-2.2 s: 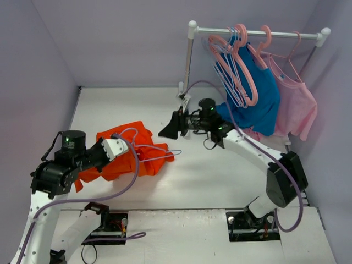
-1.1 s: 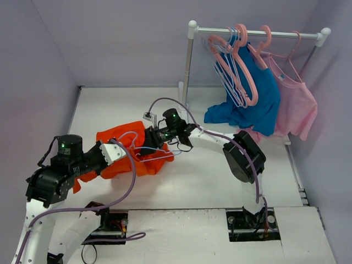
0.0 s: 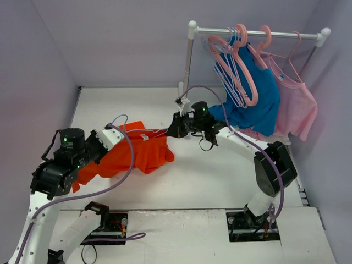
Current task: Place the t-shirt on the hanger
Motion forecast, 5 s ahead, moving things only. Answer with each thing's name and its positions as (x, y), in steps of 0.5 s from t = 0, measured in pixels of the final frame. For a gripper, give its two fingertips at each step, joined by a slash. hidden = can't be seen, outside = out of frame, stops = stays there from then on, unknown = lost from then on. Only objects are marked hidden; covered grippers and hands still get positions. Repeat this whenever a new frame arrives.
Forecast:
orange t-shirt: (125, 153) (128, 148) (138, 135) (146, 116) (149, 128) (151, 135) (151, 138) (151, 138) (155, 139) (157, 139) (160, 141)
light blue wire hanger: (128, 135) (132, 129) (141, 108) (152, 87) (161, 106) (168, 114) (169, 117) (162, 116) (163, 121) (166, 122) (167, 122)
robot's left gripper: (108, 141)/(109, 143) (107, 137)/(108, 138) (126, 117)/(128, 118) (134, 86)/(136, 87) (152, 116)/(154, 118) (154, 114)/(155, 116) (155, 120)/(156, 121) (151, 121)/(152, 122) (150, 125)/(151, 127) (153, 125)/(154, 127) (155, 125)/(156, 127)
robot's right gripper: (165, 133)/(166, 133) (171, 120)/(172, 120) (168, 102)/(169, 101) (163, 81)/(164, 81) (172, 102)/(174, 101) (174, 112)/(175, 111) (175, 119)/(181, 114) (177, 121)/(187, 110) (195, 116)/(203, 101) (187, 124)/(191, 111) (187, 124)/(187, 122)

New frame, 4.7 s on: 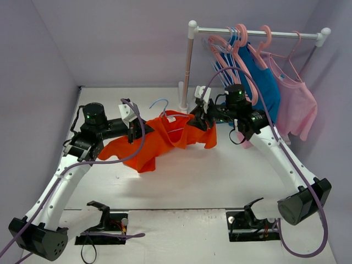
orange t-shirt: (157, 140) (163, 142) (170, 142) (171, 105) (188, 108) (207, 119) (209, 121) (204, 111) (201, 109) (202, 107) (203, 106)
light blue wire hanger: (167, 122) (166, 122) (166, 120) (164, 65) (186, 68) (210, 80) (217, 78) (215, 62) (211, 61) stops
robot's left gripper: (155, 127)/(156, 128) (152, 124)/(152, 126) (131, 111)/(134, 116) (86, 77)/(93, 80) (71, 78)/(79, 79) (87, 81)/(94, 82) (100, 88)/(105, 89) (98, 94)/(104, 94) (99, 103)/(105, 103) (92, 106)/(105, 107) (75, 118)/(98, 119)
robot's right gripper: (187, 123)/(189, 115) (187, 124)/(188, 122) (191, 121)/(191, 119) (196, 74)/(197, 72) (213, 57)/(215, 55) (234, 102)/(236, 100) (233, 94)/(235, 93) (230, 64)/(232, 64) (219, 77)/(221, 76) (219, 79)/(245, 72) (259, 115)/(290, 114)

